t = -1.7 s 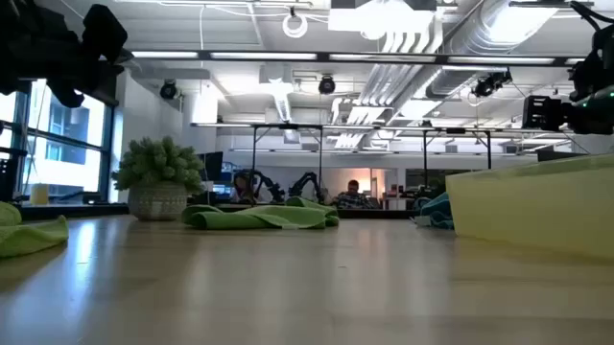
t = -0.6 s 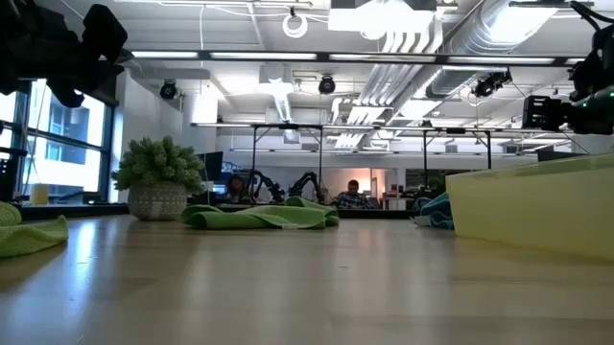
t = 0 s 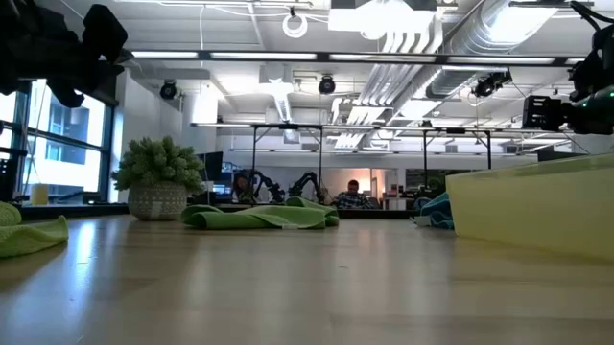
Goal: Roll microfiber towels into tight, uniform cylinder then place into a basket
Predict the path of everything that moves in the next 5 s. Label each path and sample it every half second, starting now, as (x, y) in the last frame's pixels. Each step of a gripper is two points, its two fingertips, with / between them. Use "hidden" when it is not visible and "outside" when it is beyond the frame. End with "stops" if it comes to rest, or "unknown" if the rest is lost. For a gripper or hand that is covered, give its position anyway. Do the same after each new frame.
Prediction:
robot's left gripper: (125, 61)/(133, 50) (125, 61)/(133, 50) (125, 61)/(133, 50) (125, 61)/(133, 50) (125, 61)/(133, 50) (123, 62)/(132, 50) (133, 43)/(139, 32) (150, 5)/outside (231, 50)/(236, 41) (286, 116)/(292, 113) (299, 191)/(306, 191)
robot's right gripper: (547, 125)/(571, 127) (547, 125)/(571, 127) (547, 125)/(571, 127) (547, 125)/(571, 127) (547, 125)/(571, 127) (547, 125)/(571, 127) (547, 125)/(571, 127) (547, 125)/(571, 127) (548, 126)/(572, 125) (543, 124)/(566, 128) (531, 117)/(548, 129)

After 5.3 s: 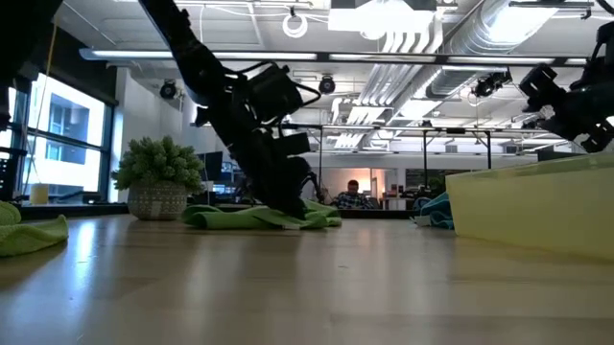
green microfiber towel: (263, 216) (267, 222) (261, 228) (248, 234) (246, 235) (246, 235) (256, 232) (269, 228) (281, 225) stops
robot's left gripper: (296, 216)/(304, 218) (307, 228)/(312, 227) (304, 234)/(309, 221) (357, 186)/(365, 158) (419, 103)/(428, 68) (379, 109)/(392, 93) (307, 199)/(315, 197) (325, 228)/(334, 234) (312, 206)/(319, 212) (326, 178)/(333, 177) (337, 176)/(342, 174)
robot's right gripper: (523, 109)/(537, 122) (512, 78)/(520, 94) (507, 52)/(510, 70) (509, 33)/(512, 50) (467, 34)/(473, 49) (418, 28)/(419, 43) (391, 55)/(386, 72) (393, 71)/(382, 89) (393, 122)/(391, 125) (394, 169)/(397, 170) (401, 203)/(397, 201)

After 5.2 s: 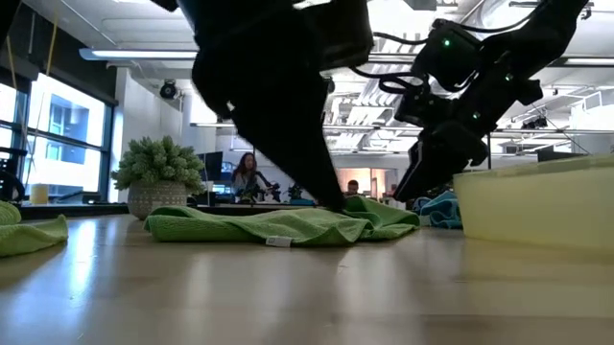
green microfiber towel: (284, 224) (283, 224) (284, 221) (278, 203) (271, 182) (266, 186) (259, 189) stops
robot's left gripper: (342, 187)/(348, 190) (334, 233)/(342, 239) (307, 199)/(308, 199) (284, 99)/(284, 99) (268, 74)/(268, 74) (252, 85)/(252, 85) (238, 88)/(238, 88) stops
robot's right gripper: (400, 201)/(396, 200) (394, 184)/(391, 184) (391, 182)/(389, 184) (379, 175)/(382, 178) (378, 211)/(384, 209) (373, 214)/(381, 211) (388, 203)/(398, 193) (361, 202)/(373, 203) (381, 207)/(392, 204) (360, 182)/(372, 187) (367, 203)/(381, 205)

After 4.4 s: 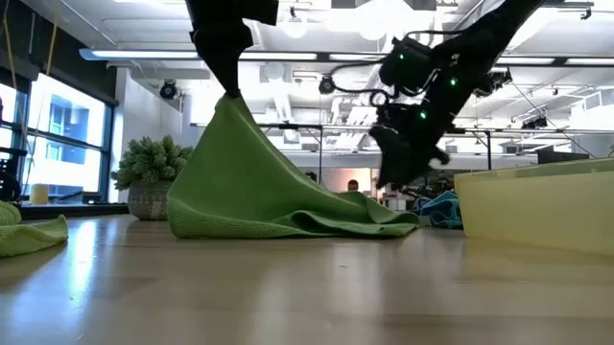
green microfiber towel: (261, 189) (261, 189) (261, 189) (261, 189) (262, 189) (262, 189) (262, 189) (262, 189) (262, 189) (262, 189) (288, 172)
robot's left gripper: (235, 89)/(235, 89) (235, 89)/(235, 89) (233, 89)/(233, 89) (233, 90)/(233, 90) (233, 90)/(233, 90) (230, 90)/(230, 90) (230, 91)/(230, 91) (230, 91)/(230, 91) (230, 91)/(230, 91) (231, 89)/(231, 89) (223, 53)/(223, 53)
robot's right gripper: (372, 187)/(385, 190) (361, 203)/(375, 206) (381, 183)/(395, 184) (349, 184)/(362, 189) (375, 206)/(389, 205) (378, 194)/(391, 194) (385, 190)/(396, 189) (376, 184)/(388, 185) (389, 200)/(399, 198) (393, 200)/(394, 200) (393, 132)/(393, 132)

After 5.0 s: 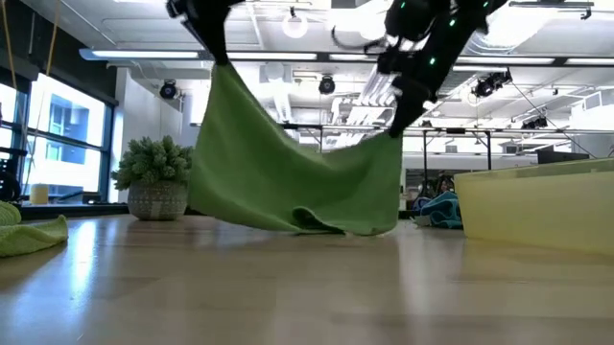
green microfiber towel: (288, 172) (284, 154) (278, 139) (267, 135) (274, 173) (279, 198) (276, 201) (276, 203) (275, 204) (276, 207) (278, 211)
robot's left gripper: (223, 53)/(223, 53) (209, 18)/(209, 18) (197, 9)/(197, 9) (195, 4)/(195, 4) (213, 60)/(213, 60) (191, 111)/(191, 111) (171, 124)/(171, 124) (177, 139)/(177, 139) (172, 138)/(172, 138) (176, 144)/(176, 144) (175, 160)/(175, 160)
robot's right gripper: (393, 132)/(393, 132) (388, 84)/(388, 84) (377, 70)/(377, 70) (362, 67)/(362, 67) (416, 134)/(416, 134) (416, 156)/(416, 156) (394, 166)/(394, 166) (385, 184)/(385, 184) (383, 181)/(383, 181) stops

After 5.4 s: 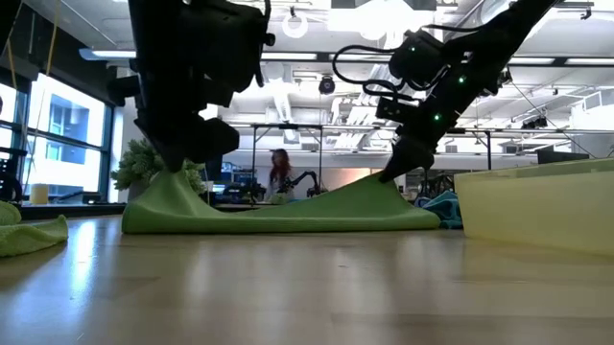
green microfiber towel: (278, 211) (277, 214) (275, 219) (278, 222) (281, 223) (285, 225) (282, 226) (273, 228) (271, 228) (285, 229) (321, 231)
robot's left gripper: (175, 162)/(175, 162) (175, 162)/(175, 162) (171, 161)/(176, 165) (159, 163)/(171, 174) (141, 209)/(151, 218) (192, 227)/(201, 225) (228, 156)/(232, 156) (256, 111)/(259, 108) (240, 165)/(241, 166) (221, 220)/(224, 221) (274, 209)/(277, 206)
robot's right gripper: (382, 181)/(382, 181) (383, 182)/(385, 178) (378, 182)/(381, 179) (387, 190)/(394, 192) (394, 194)/(401, 197) (395, 194)/(402, 196) (396, 228)/(402, 226) (362, 218)/(366, 215) (388, 206)/(395, 206) (380, 221)/(388, 220) (351, 220)/(357, 216)

